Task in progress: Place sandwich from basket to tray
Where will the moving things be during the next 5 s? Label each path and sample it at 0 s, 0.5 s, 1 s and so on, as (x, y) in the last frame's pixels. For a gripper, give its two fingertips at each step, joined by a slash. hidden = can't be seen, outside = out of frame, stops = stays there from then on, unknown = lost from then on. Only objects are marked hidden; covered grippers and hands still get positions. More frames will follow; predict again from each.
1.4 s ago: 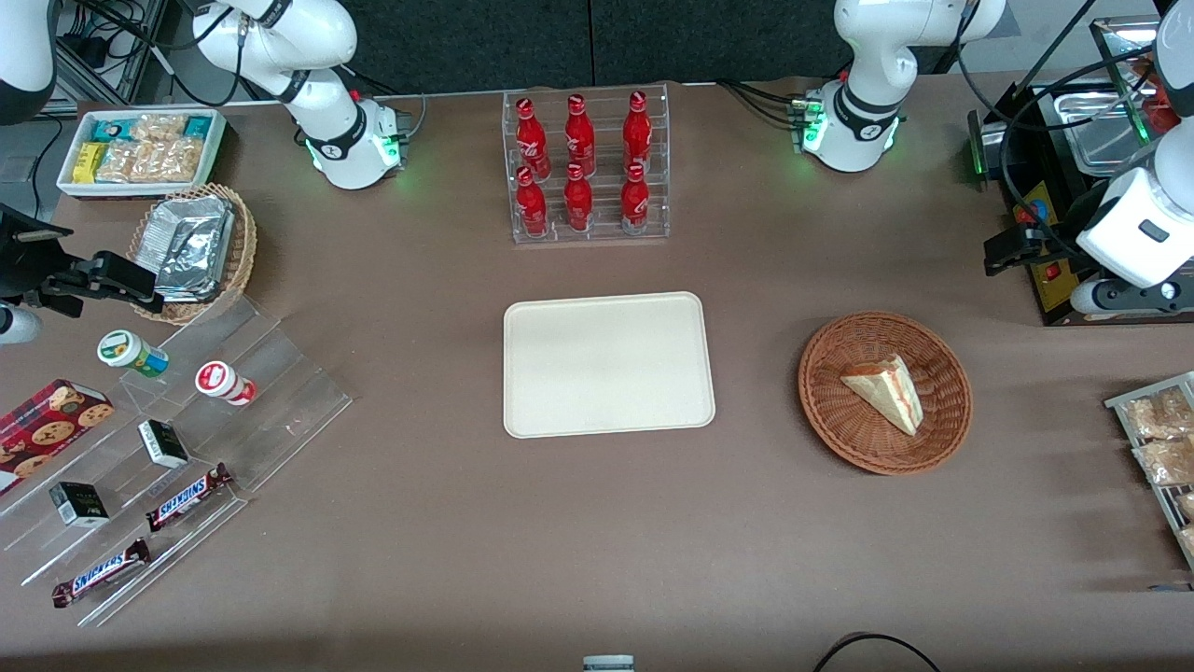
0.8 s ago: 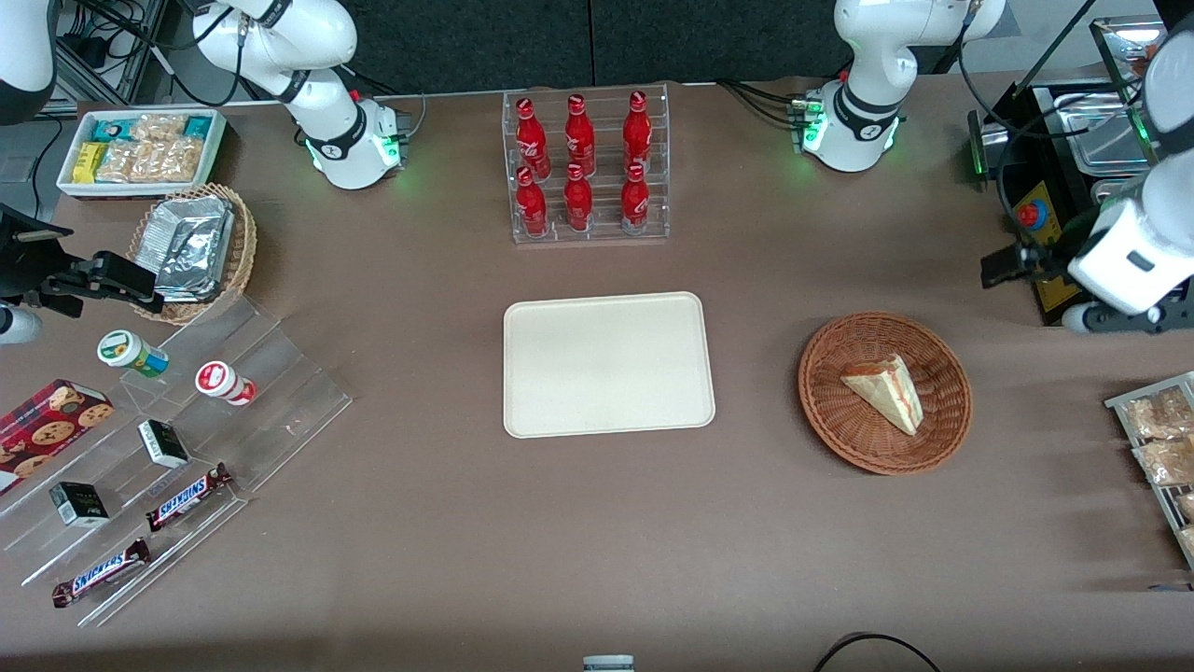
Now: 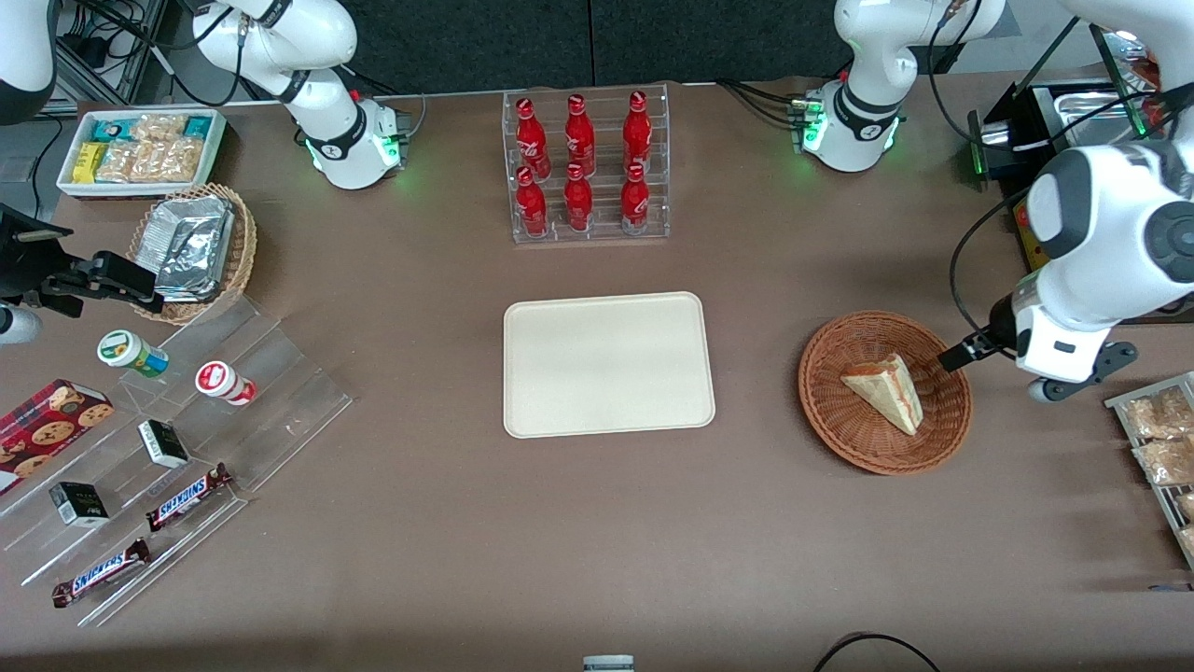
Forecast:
triangular sandwich: (888, 392) (888, 392) (888, 392) (888, 392) (888, 392) (885, 387) (817, 378) (739, 372) (660, 367) (616, 360) (605, 353)
gripper: (945, 363)/(994, 336) (905, 379)/(947, 350) (889, 385)/(929, 357) (877, 387)/(917, 359) (873, 384)/(897, 366) (879, 372)/(889, 365) (814, 348)/(823, 344) (701, 338)/(710, 336) (632, 341)/(640, 340) (608, 333)/(616, 333) (601, 332)/(609, 332)

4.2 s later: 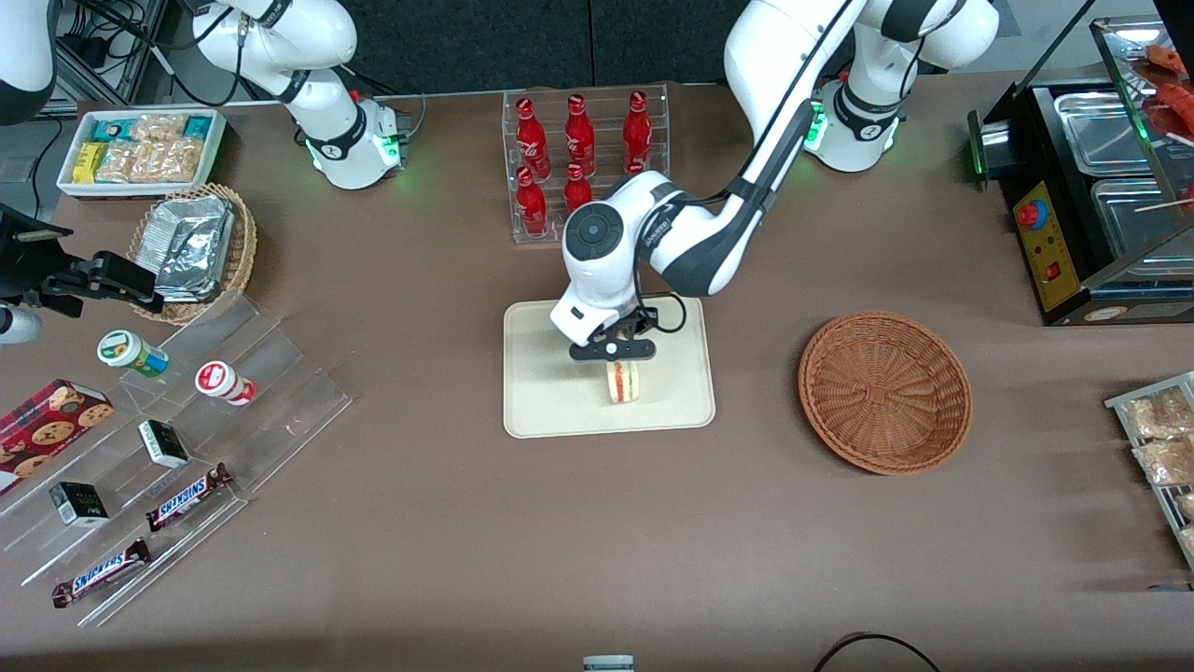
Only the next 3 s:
gripper: (618, 339)/(626, 338) (601, 333)/(609, 333) (593, 331)/(615, 330) (575, 330)/(624, 327) (639, 328)/(696, 311) (787, 310)/(852, 292) (949, 258)/(1024, 253)

